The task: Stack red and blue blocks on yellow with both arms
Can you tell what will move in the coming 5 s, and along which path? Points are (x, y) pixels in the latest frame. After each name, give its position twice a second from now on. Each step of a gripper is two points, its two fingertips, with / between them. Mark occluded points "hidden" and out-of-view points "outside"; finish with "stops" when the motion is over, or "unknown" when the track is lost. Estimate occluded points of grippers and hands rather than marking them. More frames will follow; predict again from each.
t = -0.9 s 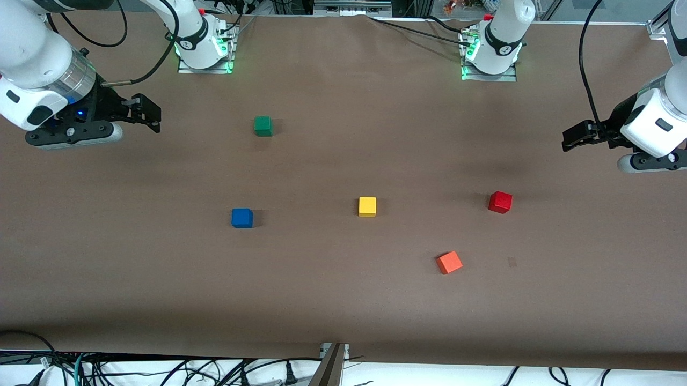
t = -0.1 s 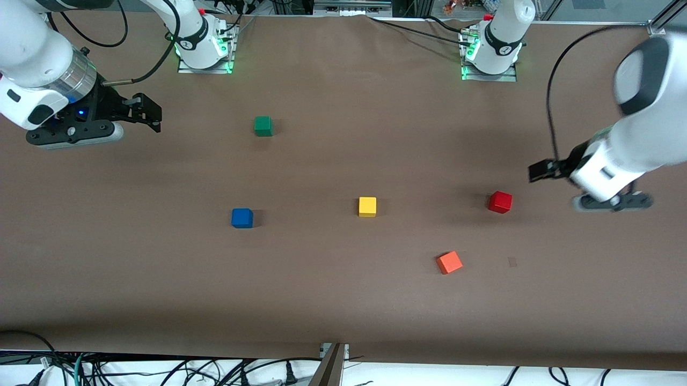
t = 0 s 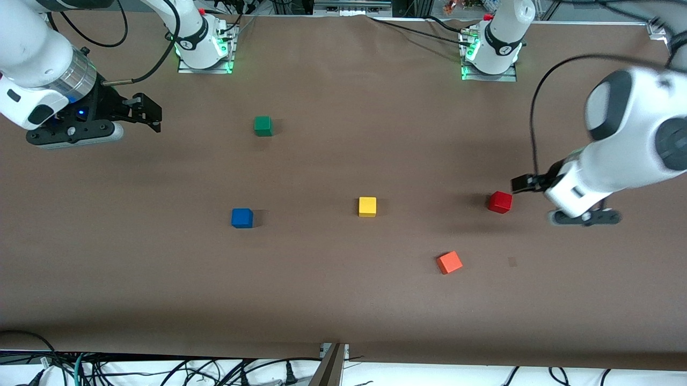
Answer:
red cube: (500, 202) (500, 202) hidden (500, 202) (500, 202) (495, 208) (433, 211) hidden (370, 202) stops
blue cube: (243, 218) (243, 218) (243, 218) (243, 218) (243, 218) (243, 218) (243, 218) (243, 218) (243, 218) (232, 205) (219, 189)
robot's left gripper: (513, 190)/(549, 190) (483, 199)/(513, 203) (479, 199)/(507, 205) (482, 198)/(510, 206) (485, 195)/(511, 203) (489, 203)/(506, 208) (427, 206)/(444, 207) (375, 204)/(392, 204) (361, 201)/(378, 200) (358, 200)/(380, 199) (402, 218)/(437, 213)
robot's right gripper: (113, 134)/(157, 129) (113, 134)/(157, 129) (113, 134)/(157, 129) (113, 134)/(157, 129) (121, 134)/(164, 127) (147, 160)/(186, 153) (191, 210)/(225, 205) (222, 221)/(250, 218) (231, 219)/(250, 217) (225, 214)/(243, 213) (203, 190)/(223, 188)

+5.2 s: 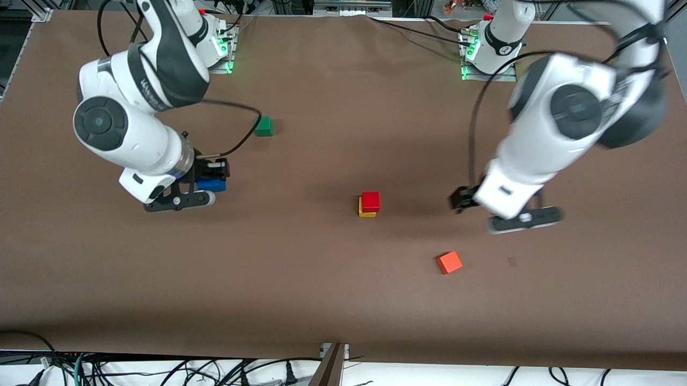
blue cube: (213, 181) (290, 169) (368, 168) (370, 184) (369, 191) stops
robot's left gripper: (460, 208)/(498, 202) (571, 169)/(614, 168) (573, 159)/(615, 157) (568, 158)/(611, 157) (568, 158)/(610, 157) (567, 158)/(610, 157) (567, 158)/(609, 157) (558, 157)/(601, 158) stops
robot's right gripper: (202, 180)/(223, 177) (284, 166)/(304, 165) (360, 166)/(379, 165) (361, 186)/(380, 184) (360, 192)/(379, 191) (360, 193)/(378, 192) (361, 194)/(379, 192) (355, 193)/(386, 190) (328, 194)/(362, 194) (263, 181)/(300, 181) (178, 142)/(219, 140)

